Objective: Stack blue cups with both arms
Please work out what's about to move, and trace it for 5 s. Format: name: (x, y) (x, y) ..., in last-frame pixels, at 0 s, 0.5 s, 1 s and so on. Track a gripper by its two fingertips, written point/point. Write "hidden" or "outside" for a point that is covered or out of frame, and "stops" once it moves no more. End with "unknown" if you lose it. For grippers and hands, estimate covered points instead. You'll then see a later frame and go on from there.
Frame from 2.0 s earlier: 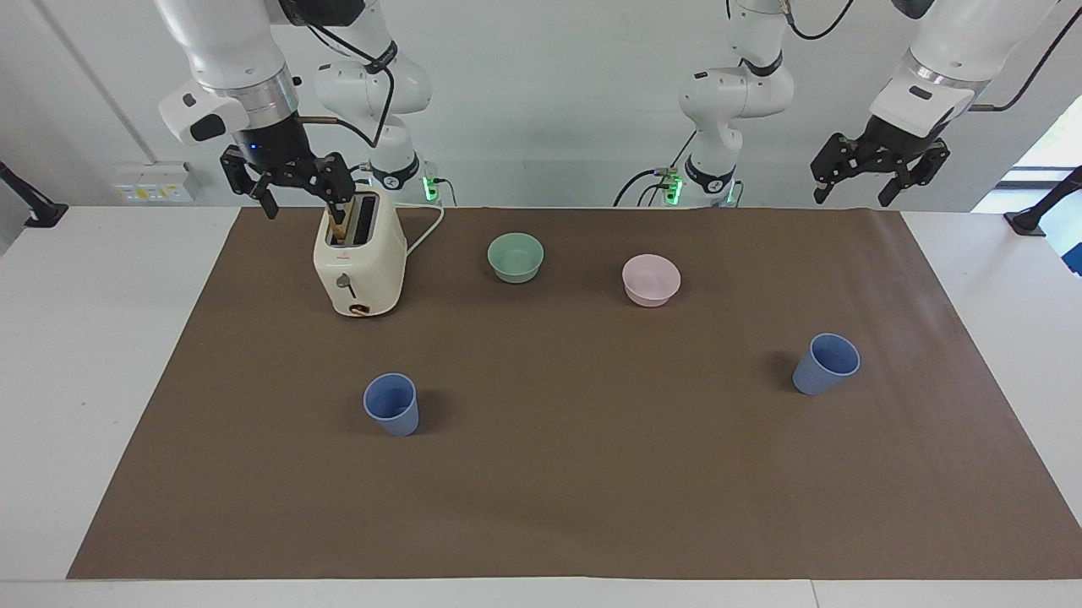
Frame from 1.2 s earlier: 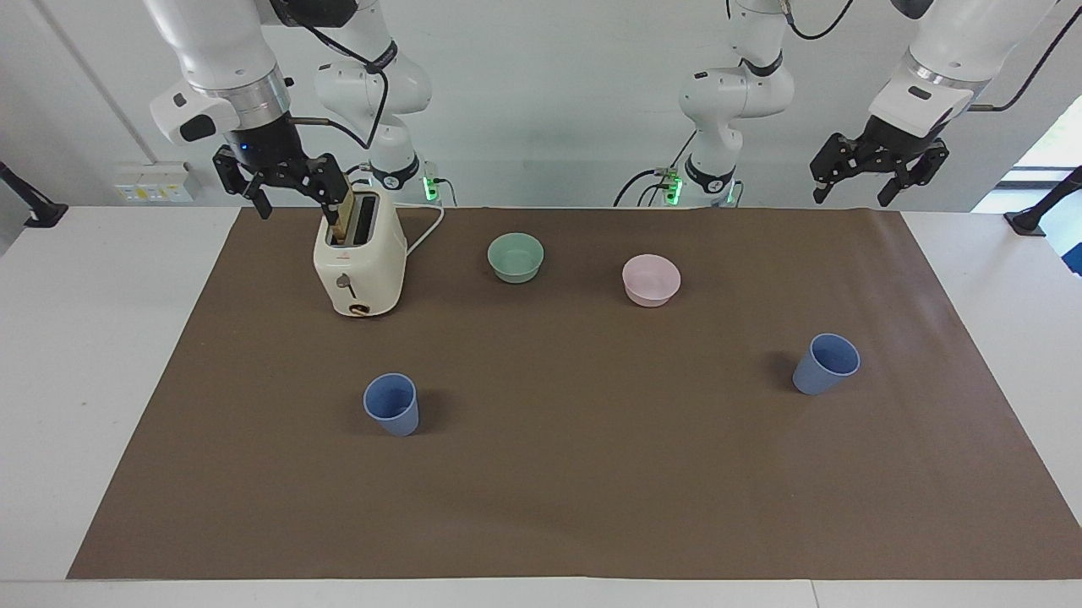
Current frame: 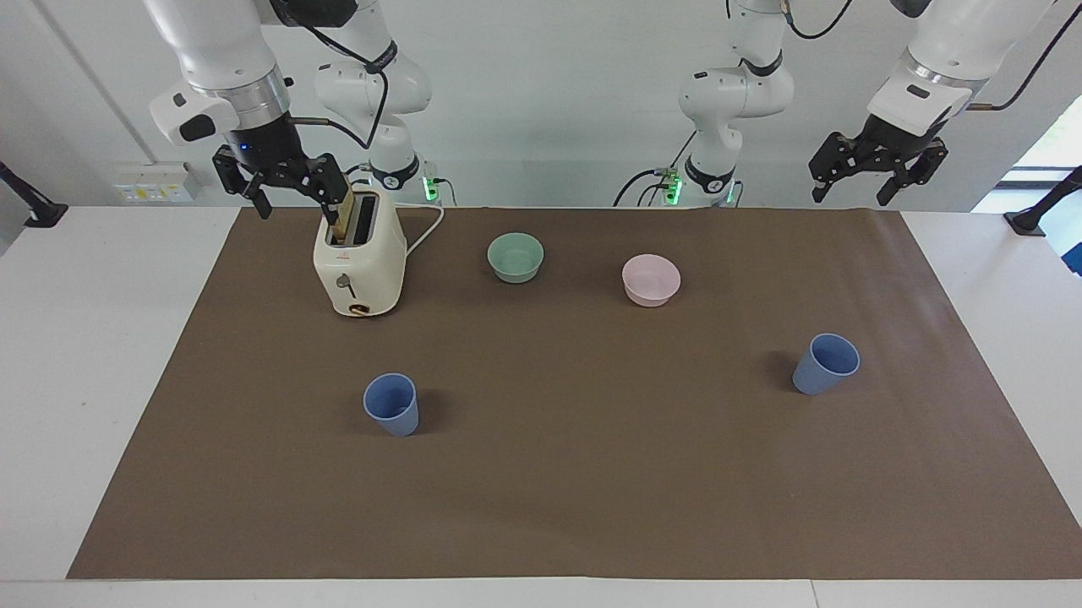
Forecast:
robot's left gripper: (821, 198)/(882, 200) (823, 198)/(883, 200) (826, 205)/(885, 206) (843, 238)/(899, 237) (875, 288)/(926, 282) (866, 313)/(913, 307) (857, 344)/(902, 337) (840, 361)/(882, 353) (835, 364)/(863, 358) (847, 365)/(849, 365) (838, 365)/(840, 365)
robot's right gripper: (270, 214)/(332, 220) (270, 214)/(332, 220) (270, 214)/(332, 220) (270, 214)/(332, 220) (270, 214)/(332, 220) (270, 214)/(332, 220) (268, 215)/(330, 222) (268, 225)/(330, 231) (286, 275)/(347, 280) (306, 337)/(366, 340) (311, 359)/(369, 362)

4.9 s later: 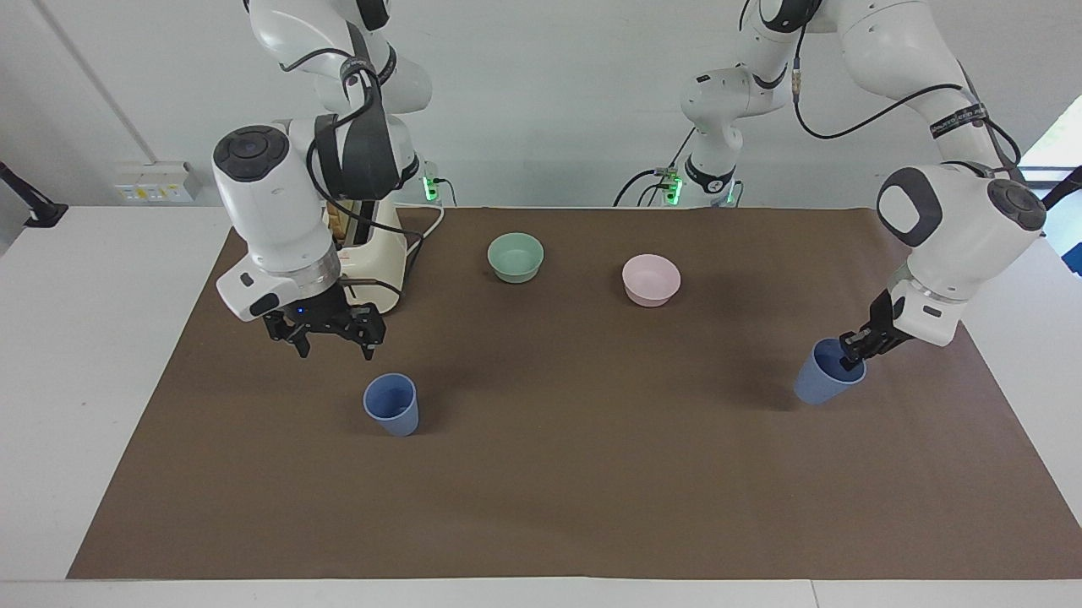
blue cup: (828, 372) (776, 359) (657, 338) (617, 333) (607, 339) stops
blue cup: (390, 404) (390, 404) (390, 404) (390, 404) (388, 401) (386, 401) (390, 383) (403, 328) (461, 285) (563, 269) (594, 291)
robot's left gripper: (847, 367)/(849, 367) (790, 352)/(792, 351) (673, 330)/(675, 329) (631, 328)/(633, 327) (622, 335)/(624, 334) (618, 338)/(619, 338) (612, 344)/(637, 336) (685, 313)/(732, 303) (759, 271)/(813, 271) (815, 223)/(873, 227) (809, 219)/(868, 223)
robot's right gripper: (309, 353)/(368, 356) (316, 374)/(372, 376) (323, 383)/(377, 385) (332, 390)/(381, 392) (347, 393)/(370, 394) (359, 394)/(362, 394) (359, 380)/(362, 380) (370, 318)/(374, 318) (431, 264)/(434, 264) (542, 249)/(545, 249) (571, 276)/(573, 276)

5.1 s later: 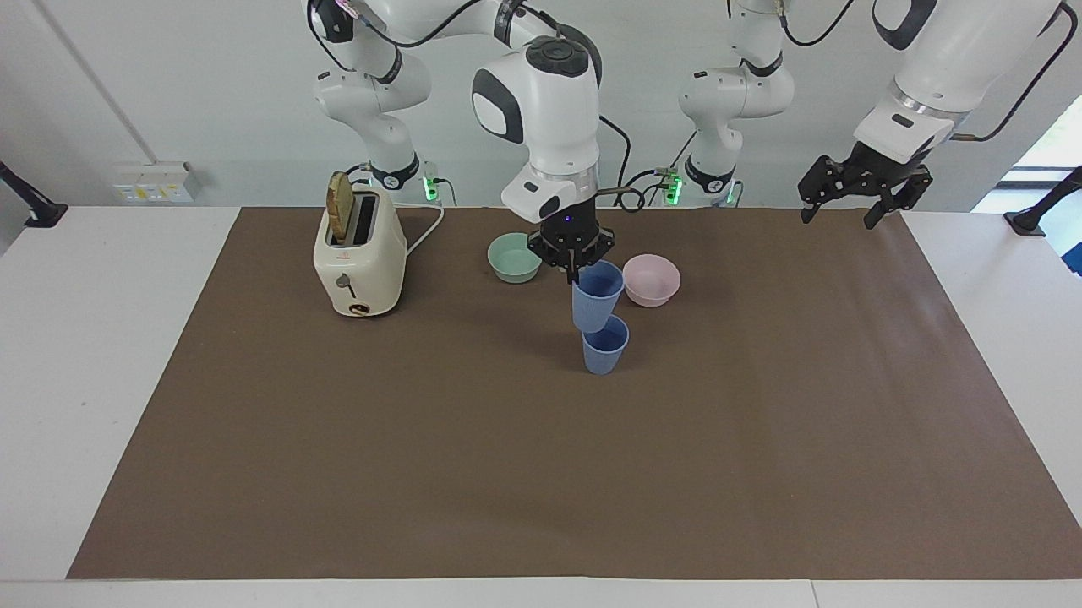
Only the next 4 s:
blue cup: (597, 296) (605, 314) (609, 321) (610, 325) (606, 337) stops
robot's right gripper: (572, 280)/(574, 280) (580, 300)/(583, 300) (585, 307)/(587, 307) (587, 314)/(590, 314) (578, 318)/(599, 318) (517, 291)/(571, 294) (389, 238)/(449, 245) (349, 207)/(410, 216) (318, 211)/(379, 219)

